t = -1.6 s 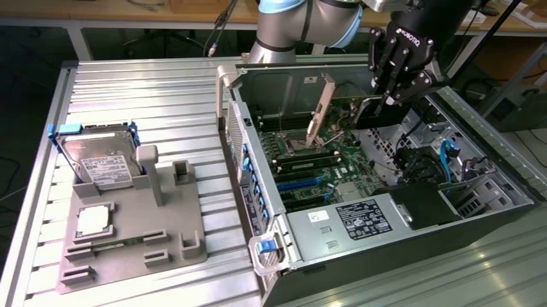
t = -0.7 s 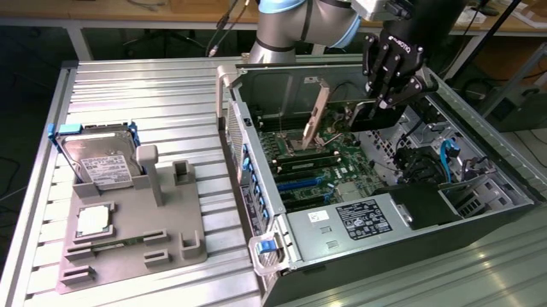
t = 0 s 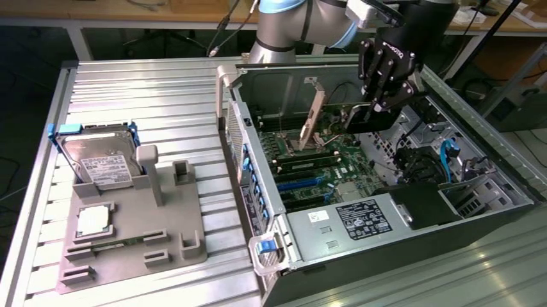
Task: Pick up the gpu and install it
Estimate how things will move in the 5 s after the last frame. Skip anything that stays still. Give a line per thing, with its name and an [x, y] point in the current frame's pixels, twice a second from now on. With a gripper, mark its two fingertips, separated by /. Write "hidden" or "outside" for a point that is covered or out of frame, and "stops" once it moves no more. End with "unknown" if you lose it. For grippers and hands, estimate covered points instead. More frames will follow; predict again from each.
graphics card: [349, 119] [345, 123] [340, 128] [332, 137] [325, 146] [317, 156] [310, 163] [307, 166] [305, 168] stops
gripper: [363, 110]/[368, 118] [360, 114]/[365, 121] [358, 116]/[363, 123] [342, 129]/[347, 136] [329, 142]/[333, 149] [322, 150]/[326, 157] [317, 155]/[320, 162] [312, 159]/[316, 166] [312, 159]/[315, 167] [310, 163]/[313, 171] [309, 164]/[313, 172]

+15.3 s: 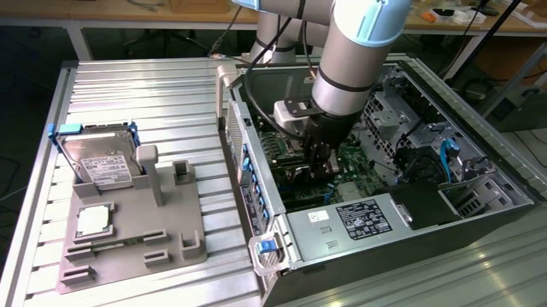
gripper: [305, 169]/[309, 178] [306, 163]/[312, 176] [308, 156]/[315, 169] [310, 160]/[312, 165] [311, 162]/[311, 163] [311, 162]/[311, 162] [310, 162]/[311, 163] [305, 165]/[305, 165] [302, 167]/[302, 167] [298, 165]/[298, 166] [286, 166]/[287, 166]

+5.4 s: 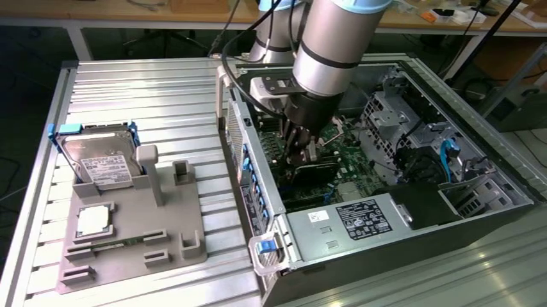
gripper: [285, 164]/[285, 165] [284, 165]/[285, 166] [284, 166]/[284, 167] [282, 161]/[282, 161] [269, 162]/[269, 162] [262, 160]/[262, 161] [263, 154]/[263, 155] [264, 154]/[264, 155] [265, 157]/[265, 157] stops

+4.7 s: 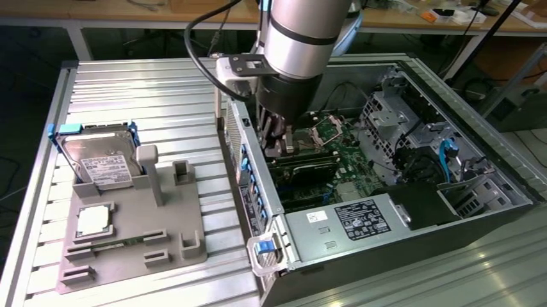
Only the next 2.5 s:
gripper: [264, 159]/[264, 159] [264, 160]/[264, 160] [264, 161]/[264, 162] [266, 162]/[266, 162] [277, 160]/[277, 160] [277, 160]/[277, 160]

